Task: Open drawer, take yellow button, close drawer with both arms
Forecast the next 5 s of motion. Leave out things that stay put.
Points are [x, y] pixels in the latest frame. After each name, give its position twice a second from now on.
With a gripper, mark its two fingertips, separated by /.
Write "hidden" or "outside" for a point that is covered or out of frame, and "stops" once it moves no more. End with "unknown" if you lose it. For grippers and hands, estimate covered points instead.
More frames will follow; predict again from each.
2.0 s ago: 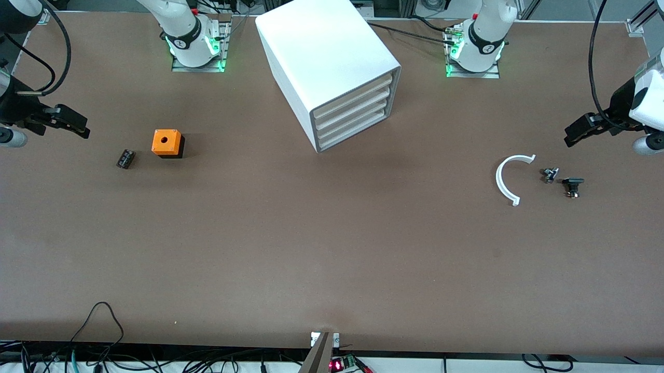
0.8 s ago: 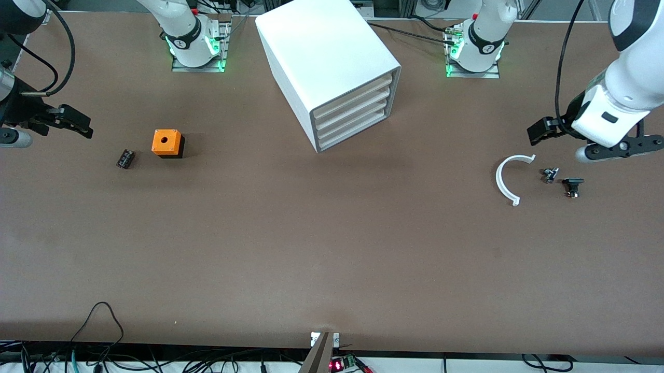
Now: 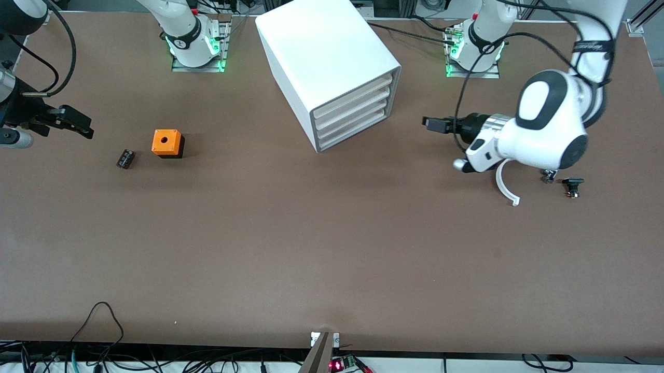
white top drawer: [333, 62] [333, 62] [333, 62] [336, 67] [352, 91] [367, 114] [375, 125] stops
robot's left gripper: [423, 120]/[446, 120] [374, 101]/[392, 108] [366, 89]/[383, 98] [364, 85]/[374, 91] [380, 109]/[384, 111] [407, 147]/[411, 148] [442, 167]/[460, 175] [528, 170]/[558, 180] [556, 149]/[596, 147] [569, 136]/[609, 128] [578, 133]/[616, 123]
robot's right gripper: [49, 133]/[89, 135] [51, 135]/[92, 137] [62, 141]/[103, 142] [62, 141]/[103, 142] [72, 143]/[113, 142] [91, 146]/[132, 143] [144, 160]/[183, 151] [245, 168]/[278, 150] [335, 146]/[352, 119] [362, 143]/[366, 112] [370, 146]/[369, 117]

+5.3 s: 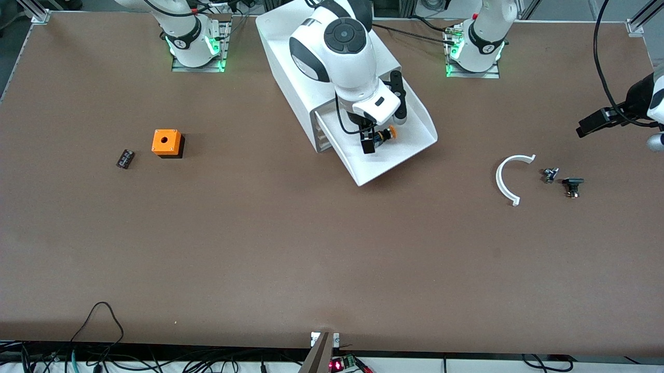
white top drawer: [375, 125] [375, 125] [375, 125] [375, 125] [375, 125] [375, 125] [375, 125] [363, 108] [348, 86] [337, 69] [336, 67]
yellow push button: [381, 137] [381, 137] [382, 136] [382, 136] [383, 135] [389, 129] [352, 155] hidden hidden [204, 194] [196, 192]
robot's left gripper: [580, 133]/[618, 123] [584, 134]/[622, 123] [583, 134]/[621, 124] [581, 136]/[619, 126] [560, 157]/[594, 146] [513, 176]/[542, 163] [464, 185]/[490, 171] [423, 180]/[447, 167] [374, 140]/[401, 134] [362, 116]/[390, 114] [361, 112]/[389, 110]
robot's right gripper: [370, 152]/[368, 122] [373, 154]/[370, 126] [377, 151]/[374, 127] [376, 148]/[373, 135] [378, 145]/[376, 135] [385, 139]/[385, 129] [346, 162]/[352, 151] [259, 198]/[270, 191] [184, 199]/[196, 197] [199, 191]/[209, 190] [189, 189]/[199, 188]

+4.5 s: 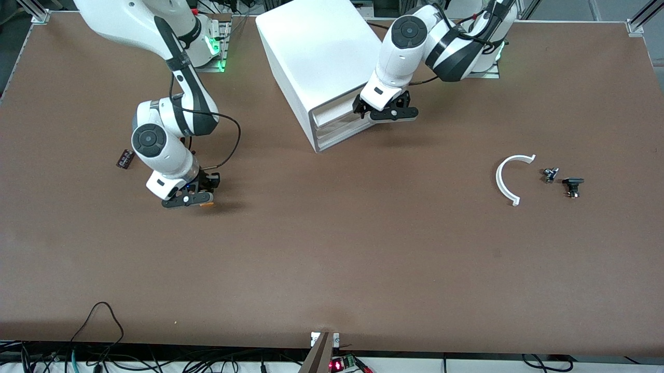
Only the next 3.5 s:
yellow push button: [204, 194] [196, 192] [193, 189] stops
robot's left gripper: [362, 116]/[391, 114] [361, 113]/[389, 111] [366, 116]/[394, 113] [448, 165]/[474, 149] [533, 141]/[565, 125] [547, 132]/[582, 119] [544, 137]/[580, 125] [553, 142]/[590, 133]
robot's right gripper: [199, 192]/[209, 190] [190, 189]/[199, 188] [181, 186]/[195, 185] [160, 189]/[189, 189] [125, 176]/[162, 176] [88, 170]/[131, 172] [69, 168]/[112, 171] [53, 155]/[95, 158]

